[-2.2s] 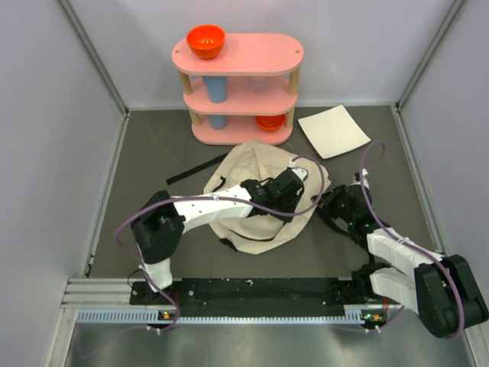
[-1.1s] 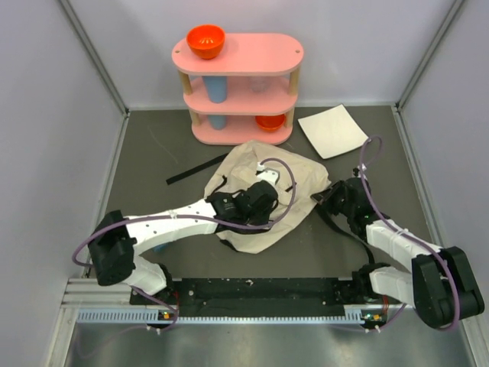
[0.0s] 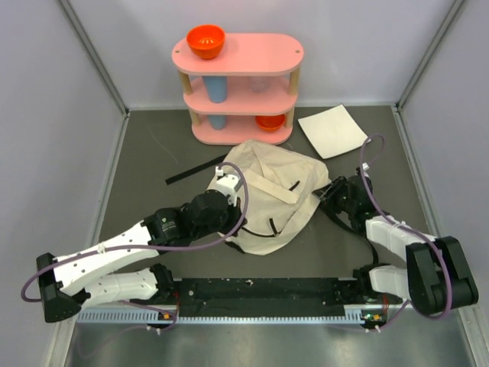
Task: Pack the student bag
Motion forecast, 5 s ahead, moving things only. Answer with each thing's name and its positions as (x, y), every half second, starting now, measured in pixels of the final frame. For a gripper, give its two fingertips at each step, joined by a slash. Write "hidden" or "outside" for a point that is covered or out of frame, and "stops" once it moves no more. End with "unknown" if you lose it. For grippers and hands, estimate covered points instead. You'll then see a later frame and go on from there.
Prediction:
robot's left gripper: (246, 221)/(246, 221) (263, 215)/(281, 223) (269, 225)/(286, 231) (278, 227)/(287, 230) (282, 229)/(282, 229) (281, 225)/(281, 225) (283, 228)/(283, 228) (279, 227)/(279, 227) (248, 222)/(248, 222) (251, 224)/(251, 224) (263, 224)/(263, 224)
robot's right gripper: (314, 192)/(319, 197) (315, 189)/(323, 197) (314, 189)/(323, 197) (314, 189)/(322, 197) (312, 189)/(324, 199) (316, 193)/(331, 207) (283, 216)/(296, 229) (291, 218)/(291, 218) (306, 208)/(306, 209) (307, 194)/(320, 207) (282, 227)/(293, 242)

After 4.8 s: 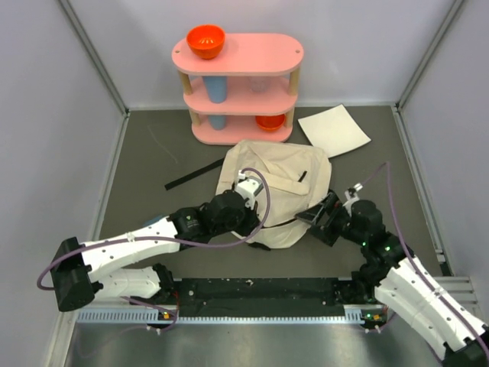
cream canvas backpack: (274, 193) (275, 195) (280, 194) (284, 193) (286, 194) (288, 195) (288, 195) (291, 195) (295, 199) (294, 202) (292, 203)
robot's left gripper: (260, 223)/(260, 223) (268, 226)/(268, 226) (270, 224)/(270, 224) (252, 219)/(252, 219) (257, 219)/(257, 219) (270, 226)/(270, 226) (276, 226)/(276, 226) (274, 223)/(274, 223) (273, 218)/(273, 218) (263, 230)/(263, 230) (265, 229)/(265, 229)
robot's right gripper: (296, 216)/(307, 230) (278, 219)/(288, 235) (296, 220)/(296, 220) (314, 217)/(314, 218) (327, 207)/(331, 212) (321, 212)/(330, 228) (287, 227)/(299, 244) (293, 224)/(293, 224) (307, 234)/(307, 234) (301, 219)/(315, 237) (288, 233)/(300, 253)

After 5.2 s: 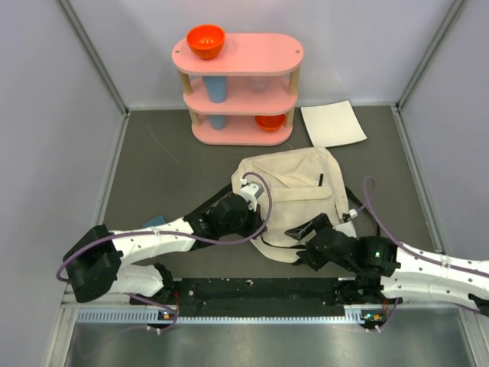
cream canvas backpack: (292, 203) (292, 203) (297, 204) (298, 204) (300, 204) (302, 203) (303, 203) (307, 203) (308, 206) stops
robot's left gripper: (266, 229)/(266, 229) (267, 228)/(267, 228) (272, 226)/(272, 226) (272, 232)/(272, 232) (274, 229)/(274, 229) (273, 217)/(273, 217) (271, 220)/(271, 220) (279, 224)/(279, 224) (291, 220)/(291, 220) (283, 234)/(283, 234) (284, 236)/(284, 236)
robot's right gripper: (287, 233)/(297, 251) (277, 242)/(278, 244) (298, 244)/(298, 245) (302, 246)/(302, 247) (305, 244)/(306, 245) (309, 239)/(309, 239) (311, 238)/(311, 238) (321, 233)/(321, 233) (333, 229)/(334, 229) (324, 229)/(339, 247) (315, 239)/(322, 249)

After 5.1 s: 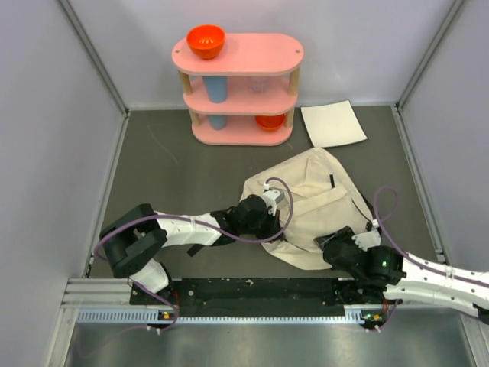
cream canvas backpack: (308, 209) (301, 191) (294, 184) (295, 184) (295, 184) (296, 184) (297, 184) (294, 187) (285, 193) (282, 196) (282, 197)
robot's left gripper: (284, 235)/(284, 235) (286, 218)/(286, 218) (289, 217)/(289, 217) (288, 220)/(288, 220) (283, 223)/(283, 223) (277, 218)/(277, 218) (268, 210)/(268, 210) (248, 202)/(263, 206) (216, 188)/(241, 190) (212, 191)/(238, 193) (219, 188)/(244, 191)
robot's right gripper: (317, 239)/(323, 248) (320, 221)/(320, 221) (311, 199)/(322, 216) (296, 226)/(304, 242) (297, 224)/(297, 225) (302, 226)/(302, 227) (303, 228)/(303, 228) (295, 227)/(296, 227) (255, 226)/(261, 228) (272, 196)/(295, 200) (319, 197)/(339, 211)

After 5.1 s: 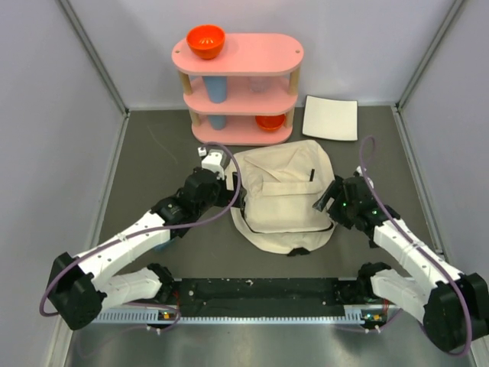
robot's left gripper: (220, 187)/(245, 191) (236, 178)/(259, 185) (283, 165)/(306, 176) (301, 170)/(321, 178) (305, 173)/(321, 180) (307, 178)/(314, 181) (308, 179)/(308, 179) (300, 177)/(300, 177) (296, 180)/(296, 180) stops
robot's right gripper: (315, 206)/(332, 217) (306, 214)/(320, 223) (333, 198)/(348, 215) (342, 201)/(354, 218) (341, 203)/(354, 221) (340, 206)/(353, 223) (338, 206)/(351, 223) (322, 201)/(334, 216) (316, 190)/(326, 205) (321, 176)/(331, 190) (313, 175)/(320, 187)

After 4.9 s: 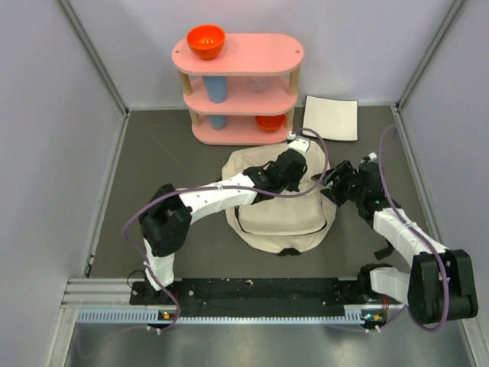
small blue wallet: hidden hidden hidden (158, 233) (158, 233) (158, 233) (158, 233) (158, 233) (163, 231) (167, 229) (176, 223)
robot's left gripper: (295, 178)/(295, 178) (295, 178)/(295, 178) (295, 178)/(295, 178) (263, 182)/(263, 182) (242, 183)/(242, 183) (225, 187)/(225, 187) (197, 187)/(221, 188) (159, 200)/(182, 188) (138, 232)/(156, 212) (149, 240)/(163, 219) (166, 227)/(178, 209)
robot's right gripper: (313, 177)/(321, 190) (310, 181)/(316, 192) (312, 187)/(312, 188) (317, 189)/(317, 190) (316, 189)/(316, 190) (318, 187)/(319, 188) (317, 174)/(331, 188) (290, 164)/(308, 171) (250, 194)/(267, 195) (242, 200)/(258, 201) (225, 214)/(241, 213)

